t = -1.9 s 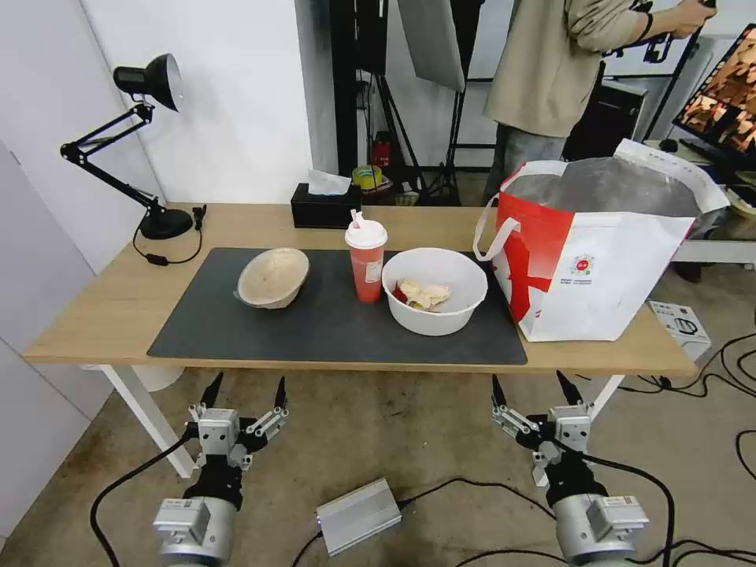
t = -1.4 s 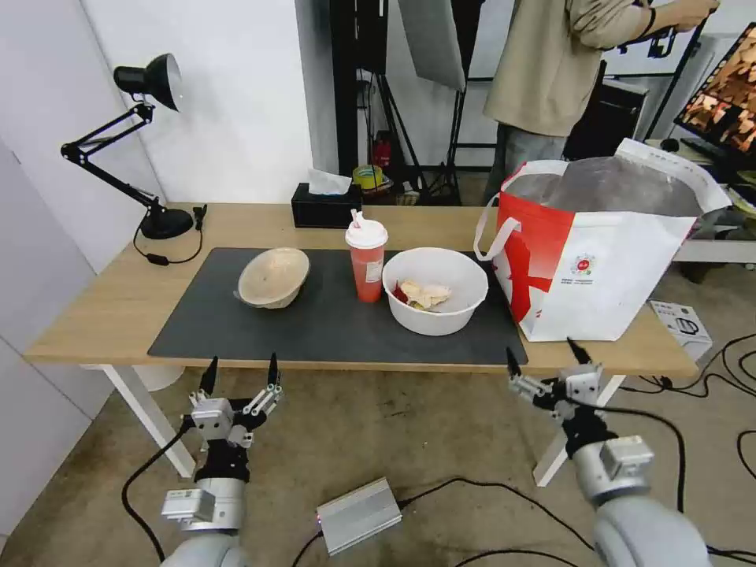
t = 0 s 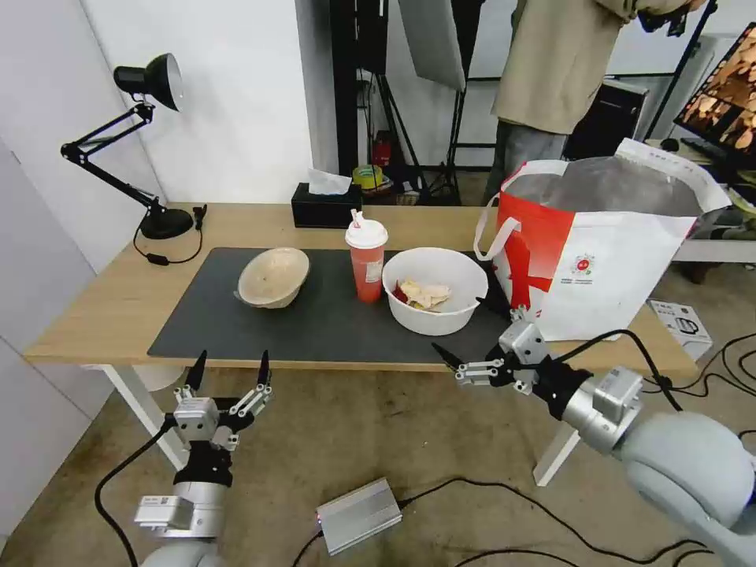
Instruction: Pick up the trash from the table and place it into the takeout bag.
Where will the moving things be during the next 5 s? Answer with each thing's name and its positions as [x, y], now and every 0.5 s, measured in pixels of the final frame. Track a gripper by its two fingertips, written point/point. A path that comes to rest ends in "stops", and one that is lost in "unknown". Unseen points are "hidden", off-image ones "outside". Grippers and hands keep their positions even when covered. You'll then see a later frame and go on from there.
white plastic bowl with food scraps: [435, 291] [435, 291] [435, 291] [435, 291] [435, 291] [435, 291] [435, 291] [435, 289] [436, 288] [441, 286] [449, 283]
robot's left gripper: [204, 356]/[267, 354] [213, 364]/[275, 363] [220, 369]/[280, 369] [218, 371]/[277, 370] [216, 372]/[275, 371] [214, 374]/[273, 373] [216, 376]/[274, 374] [218, 375]/[276, 375] stops
robot's right gripper: [479, 300]/[435, 345] [475, 288]/[438, 336] [468, 282]/[436, 327] [456, 283]/[428, 325] [454, 288]/[426, 329] [449, 294]/[423, 335] [451, 293]/[425, 332] [450, 288]/[424, 326] [445, 297]/[431, 318] [434, 309]/[434, 310] [432, 308]/[432, 308]

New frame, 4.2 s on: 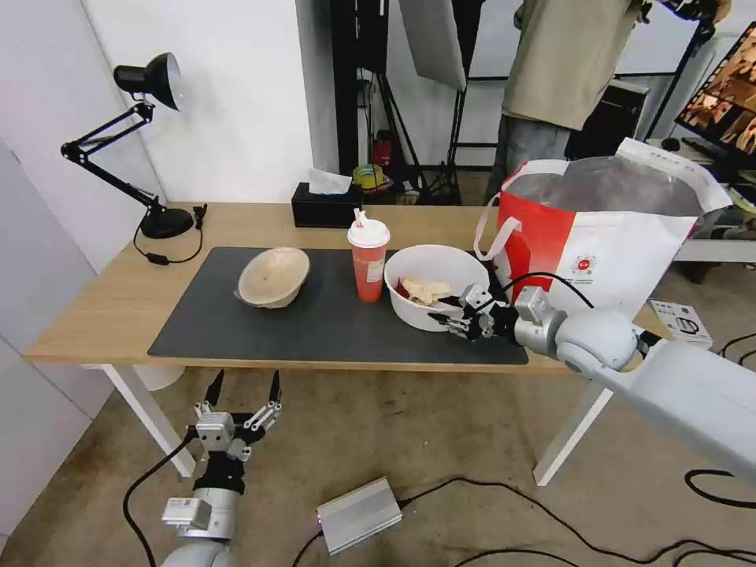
white plastic bowl with food scraps: [436, 287] [444, 285] [452, 282] [449, 287] [444, 292] [441, 291] [446, 275] [469, 260] [504, 198] [572, 122] [647, 75]
robot's left gripper: [221, 375]/[278, 374] [222, 376]/[278, 375] [223, 376]/[280, 375] [222, 377]/[279, 376] [220, 376]/[278, 376] [218, 376]/[276, 375] [222, 375]/[281, 375] [229, 377]/[287, 380] [231, 373]/[290, 378] [238, 367]/[296, 374] [244, 369]/[302, 377]
robot's right gripper: [441, 301]/[431, 315] [433, 309]/[433, 309] [431, 306]/[431, 307] [422, 306]/[421, 306] [416, 312]/[416, 312] [413, 316]/[413, 316] [419, 309]/[419, 309] [443, 301]/[443, 301] [474, 239]/[474, 239] [549, 145]/[549, 145] [613, 102]/[613, 102]

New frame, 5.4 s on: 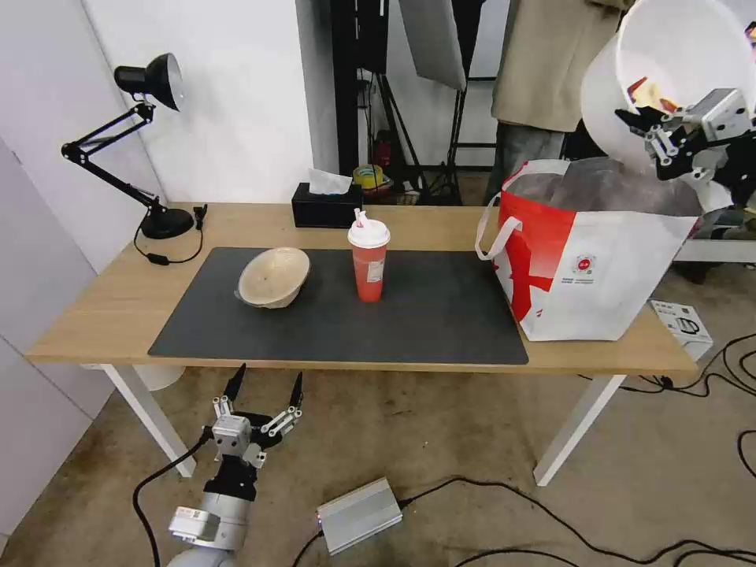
white plastic bowl with food scraps: [667, 83] [657, 100] [647, 118] [637, 137] [630, 148] [622, 156] [619, 157] [608, 193] hidden hidden hidden
robot's left gripper: [243, 368]/[302, 376] [244, 371]/[303, 379] [248, 374]/[305, 383] [252, 377]/[309, 386] [252, 379]/[309, 388] [253, 380]/[309, 389] [254, 379]/[310, 388] [254, 378]/[310, 387] [254, 377]/[310, 386] [252, 375]/[309, 384] [247, 368]/[305, 377]
robot's right gripper: [623, 109]/[623, 109] [613, 135]/[613, 136] [602, 144]/[602, 144] [593, 159]/[593, 159] [587, 170]/[587, 170] [581, 175]/[580, 175] [580, 174]/[579, 174] [593, 163]/[567, 183] [612, 158]/[562, 197] [614, 150]/[562, 190] [615, 126]/[553, 165]

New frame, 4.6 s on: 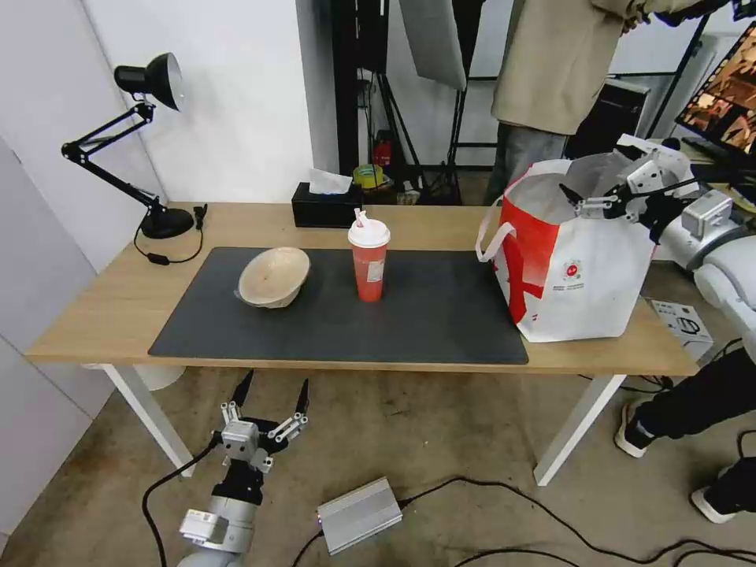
robot's left gripper: [250, 375]/[308, 383] [247, 367]/[305, 376] [234, 357]/[296, 366] [229, 349]/[293, 360] [227, 343]/[292, 355] [224, 339]/[288, 350] [224, 337]/[289, 349] [224, 338]/[288, 349] [224, 341]/[287, 352] [225, 343]/[287, 354] [212, 346]/[275, 356]
robot's right gripper: [616, 145]/[562, 185] [611, 128]/[548, 166] [593, 146]/[526, 175] [584, 168]/[514, 198] [558, 224]/[492, 252] [533, 264]/[475, 294] [520, 303]/[465, 330] [517, 329]/[461, 353] [512, 336]/[456, 361] [503, 339]/[447, 364] [479, 327]/[425, 353]

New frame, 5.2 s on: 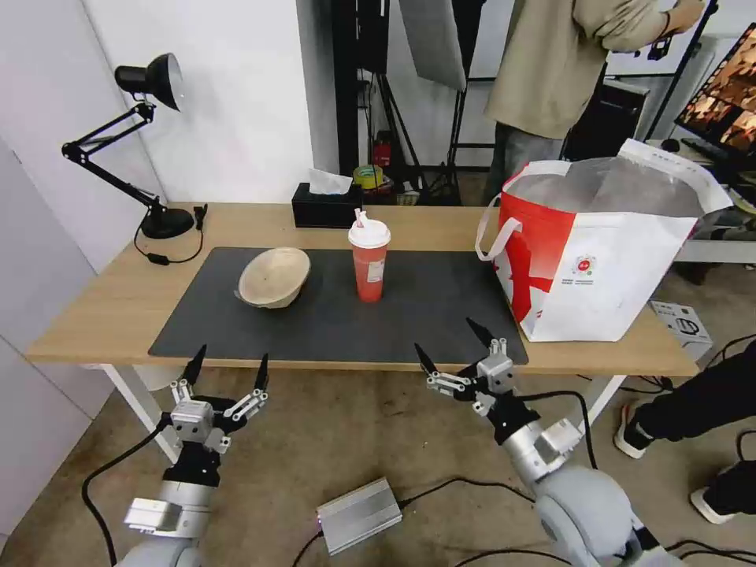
robot's left gripper: [203, 350]/[267, 358] [200, 349]/[263, 355] [188, 357]/[252, 361] [179, 366]/[244, 369] [176, 363]/[241, 366] [178, 365]/[241, 368] stops
robot's right gripper: [469, 321]/[418, 346] [456, 317]/[410, 339] [446, 291]/[404, 309] [425, 289]/[385, 306] [408, 285]/[370, 300] [403, 274]/[365, 290] [394, 266]/[357, 281] [390, 267]/[354, 281] [389, 270]/[354, 283] [382, 269]/[347, 282] [375, 269]/[347, 279]

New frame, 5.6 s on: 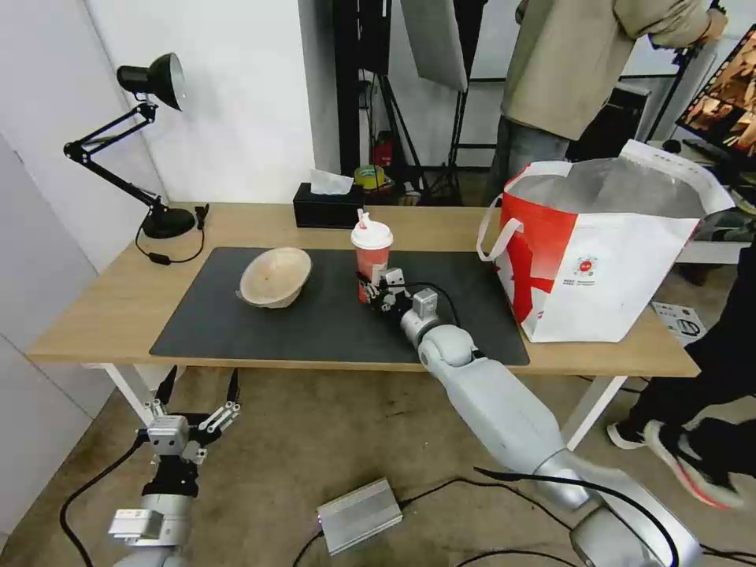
red paper cup with white lid: [372, 259] [376, 238] [389, 206] [436, 152] [512, 121] [589, 90] [637, 84] [637, 112] [623, 134] [607, 154] [601, 150]
robot's left gripper: [174, 371]/[237, 372] [173, 364]/[238, 366] [175, 360]/[240, 364] [174, 347]/[242, 352] [185, 333]/[255, 342] [202, 326]/[272, 339] [210, 324]/[280, 339] [216, 326]/[285, 342] [214, 329]/[282, 343] [201, 334]/[270, 347] [201, 335]/[269, 348]
robot's right gripper: [366, 273]/[360, 276] [369, 264]/[365, 266] [372, 225]/[368, 227] [419, 171]/[414, 174] [510, 94]/[504, 99] [585, 86]/[578, 92] [624, 109]/[618, 116] [633, 130]/[628, 137] [617, 149]/[613, 154] [608, 167]/[604, 172] [612, 158]/[608, 163]

